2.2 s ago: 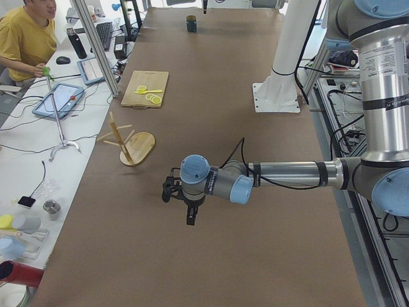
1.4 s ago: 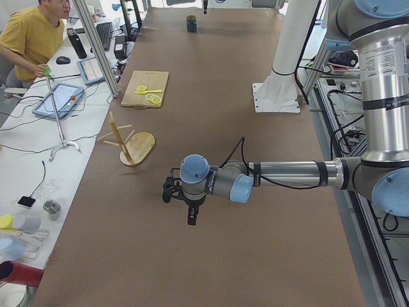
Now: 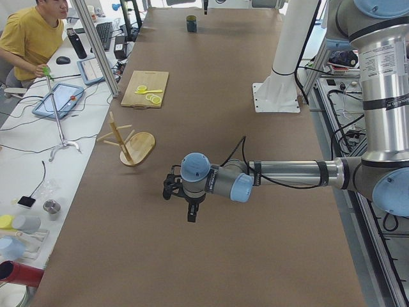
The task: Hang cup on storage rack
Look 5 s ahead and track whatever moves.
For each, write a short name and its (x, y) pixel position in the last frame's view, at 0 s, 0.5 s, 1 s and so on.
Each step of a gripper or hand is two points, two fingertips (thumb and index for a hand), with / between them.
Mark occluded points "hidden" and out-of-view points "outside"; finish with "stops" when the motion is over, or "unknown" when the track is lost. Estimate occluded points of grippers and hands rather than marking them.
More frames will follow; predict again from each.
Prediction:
dark teal cup: (191, 24) (191, 24) (191, 24) (192, 24) (192, 24) (192, 31) (192, 43) (198, 66) (203, 83) (206, 92) (206, 93)
robot's left gripper: (193, 217)/(197, 195) (191, 211)/(196, 190) (190, 211)/(196, 190) (189, 209)/(195, 188) (188, 208)/(194, 187) (187, 207)/(194, 186) (182, 201)/(192, 182) (177, 186)/(189, 169) (175, 167)/(188, 153) (176, 139)/(189, 128) (184, 109)/(197, 100)
robot's right gripper: (205, 13)/(206, 9) (203, 13)/(203, 9) (191, 14)/(191, 10) (192, 18)/(192, 12) (193, 19)/(193, 16) (189, 21)/(189, 21) (192, 38)/(192, 37) (201, 63)/(201, 63) (208, 80)/(208, 80) (210, 87)/(210, 87) (206, 84)/(211, 79)

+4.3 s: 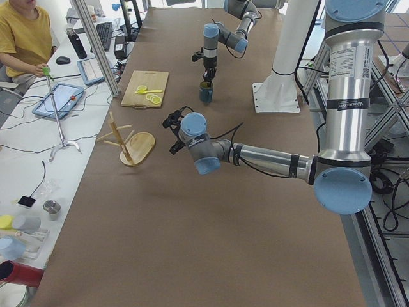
dark teal cup: (206, 92) (206, 93) (206, 94) (206, 94) (206, 94) (206, 94) (206, 94) (206, 94) (206, 94) (205, 93) (196, 91)
hand on the left: (46, 65)/(49, 69) (46, 65)/(49, 69) (46, 65)/(49, 69) (41, 49)/(41, 52) (30, 19)/(26, 17) (25, 5)/(19, 1) (25, 4)/(20, 1) (35, 17)/(33, 16) (51, 39)/(54, 42) (35, 15)/(38, 14) (21, 5)/(20, 1)
robot's left gripper: (176, 150)/(190, 137) (178, 120)/(191, 110) (195, 101)/(208, 93) (204, 101)/(216, 95) (205, 102)/(216, 96) (204, 102)/(215, 97) (201, 104)/(212, 100) (201, 101)/(211, 97) (205, 102)/(213, 98) (208, 101)/(212, 99) (203, 98)/(206, 97)
robot's right gripper: (209, 86)/(210, 86) (209, 88)/(212, 85) (199, 68)/(204, 63) (196, 48)/(198, 43) (196, 33)/(197, 28) (198, 29)/(199, 24) stops

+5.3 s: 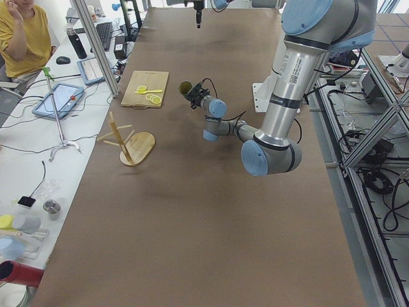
dark teal cup: (187, 90) (161, 95) (136, 99) (120, 100) (114, 98) (111, 102) (109, 110) (109, 116) (110, 118) stops
hand on the left: (14, 6)/(11, 2) (16, 7)/(15, 3) (18, 8)/(19, 4) (20, 7)/(21, 3) (21, 5)/(22, 1) (37, 8)/(38, 5) (64, 13)/(68, 13) (76, 16)/(81, 18) (72, 18)/(77, 19) (62, 20)/(67, 20) (51, 22)/(56, 22)
robot's left gripper: (193, 97)/(195, 95) (172, 95)/(173, 91) (145, 99)/(144, 95) (127, 97)/(125, 93) (122, 93)/(119, 91) (119, 98)/(116, 96) (116, 106)/(112, 104) (118, 111)/(114, 110) (119, 113)/(115, 112) (121, 114)/(115, 112) (133, 107)/(116, 100)
robot's right gripper: (199, 27)/(200, 22) (201, 24)/(202, 18) (203, 20)/(204, 15) stops

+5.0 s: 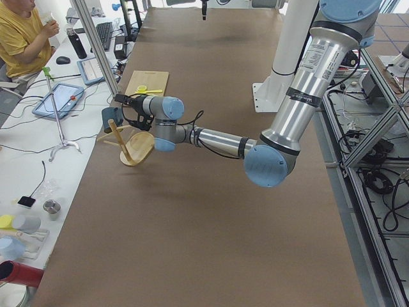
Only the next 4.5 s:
hand on the left: (51, 22)/(56, 22) (51, 22)/(56, 22) (54, 21)/(60, 21) (63, 20)/(68, 21) (71, 19)/(76, 20) (73, 22)/(78, 23) (61, 36)/(66, 38) (48, 49)/(53, 52) (39, 60)/(44, 65) (40, 63)/(44, 67)
robot's left gripper: (133, 107)/(117, 99) (136, 115)/(127, 97) (129, 145)/(131, 124) (124, 173)/(132, 154) (130, 191)/(140, 171) (147, 206)/(155, 184) (164, 211)/(170, 189) (183, 224)/(187, 201) (187, 227)/(193, 205) (186, 226)/(192, 204)
robot's right gripper: (204, 19)/(205, 14) (204, 18)/(204, 13) (203, 17)/(204, 12) (203, 16)/(204, 11) (203, 14)/(203, 9) (203, 10)/(203, 6) (206, 6)/(206, 1) (209, 4)/outside stops

